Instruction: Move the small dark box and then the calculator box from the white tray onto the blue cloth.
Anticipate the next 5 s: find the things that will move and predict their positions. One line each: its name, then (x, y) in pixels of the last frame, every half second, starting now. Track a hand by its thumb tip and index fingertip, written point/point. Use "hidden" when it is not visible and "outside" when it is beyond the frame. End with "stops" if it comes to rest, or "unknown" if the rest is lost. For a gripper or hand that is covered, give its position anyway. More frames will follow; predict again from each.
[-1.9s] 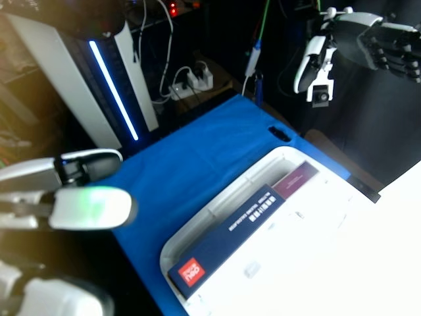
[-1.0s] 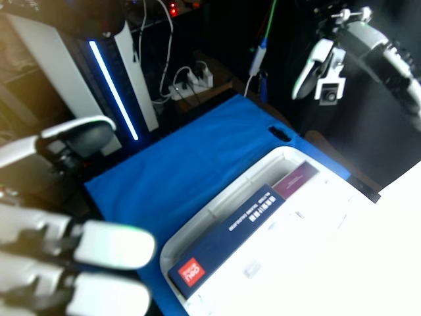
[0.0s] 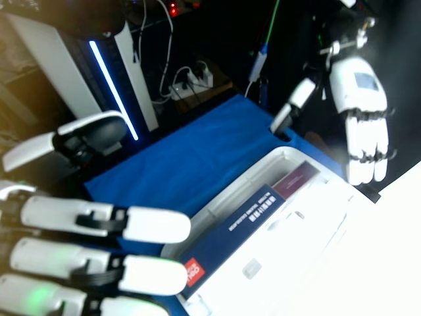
small dark purple and grey box: (295, 186) (295, 186) (294, 184) (295, 183) (299, 154) (267, 132) (237, 124) (220, 122) (214, 123) (213, 125) (223, 131)
left robot hand: (126, 123)/(190, 227) (124, 123)/(187, 228) (126, 123)/(191, 223) (126, 122)/(192, 222) (126, 119)/(194, 215) (127, 117)/(197, 209) (129, 120)/(197, 209) (132, 120)/(199, 207) (132, 118)/(202, 204) (134, 116)/(206, 203) (136, 117)/(208, 201)
right robot hand: (273, 132)/(355, 184) (276, 158)/(329, 205) (283, 165)/(309, 194) (286, 168)/(303, 189) (298, 136)/(317, 165) (276, 106)/(288, 138) (251, 99)/(255, 131) (234, 102)/(235, 131) (227, 105)/(228, 134) (225, 107)/(229, 142) (216, 107)/(230, 152)

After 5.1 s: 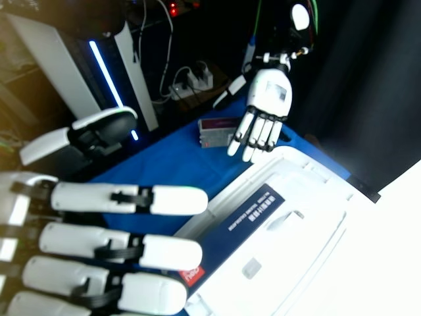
navy and white calculator box: (228, 248) (228, 248) (228, 248) (221, 245) (214, 243) (213, 204) (200, 169) (188, 170) (177, 171) (172, 171) (171, 171)
left robot hand: (136, 117)/(208, 201) (169, 167)/(245, 229) (210, 185)/(293, 242) (195, 208)/(273, 253) (181, 232)/(253, 265) (178, 184)/(249, 215) (172, 137)/(234, 167) (163, 142)/(219, 168) (154, 146)/(205, 169) (149, 148)/(205, 169) (146, 149)/(215, 168)
right robot hand: (214, 107)/(230, 155) (214, 101)/(239, 151) (224, 99)/(262, 144) (226, 100)/(268, 145) (228, 101)/(274, 145) (235, 104)/(289, 150) (253, 110)/(322, 151) (255, 111)/(323, 151) (257, 113)/(325, 151) (257, 114)/(324, 152) (256, 116)/(321, 155)

